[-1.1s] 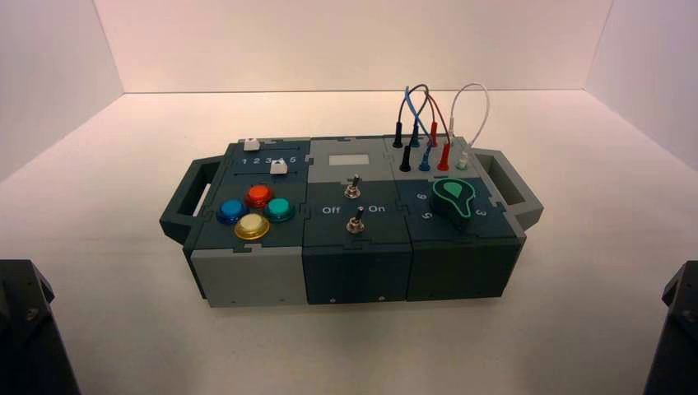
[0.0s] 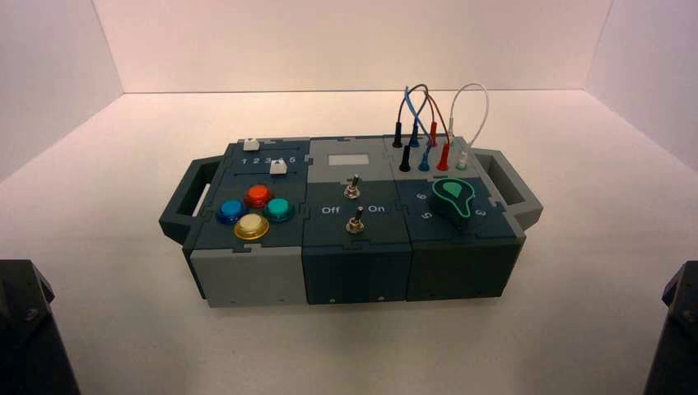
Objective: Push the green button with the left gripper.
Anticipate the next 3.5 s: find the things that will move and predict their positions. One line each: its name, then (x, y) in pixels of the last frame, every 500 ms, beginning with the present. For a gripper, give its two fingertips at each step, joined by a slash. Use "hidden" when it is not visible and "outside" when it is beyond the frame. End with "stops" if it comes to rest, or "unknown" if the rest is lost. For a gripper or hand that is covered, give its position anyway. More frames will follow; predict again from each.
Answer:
robot's left gripper: outside outside outside (231, 41)/(232, 41) (224, 40)/(225, 40) (263, 115)/(264, 115) (282, 174)/(283, 174) (277, 199)/(277, 199)
robot's right gripper: outside outside outside outside (400, 24)/(400, 24) (390, 32)/(390, 32) stops

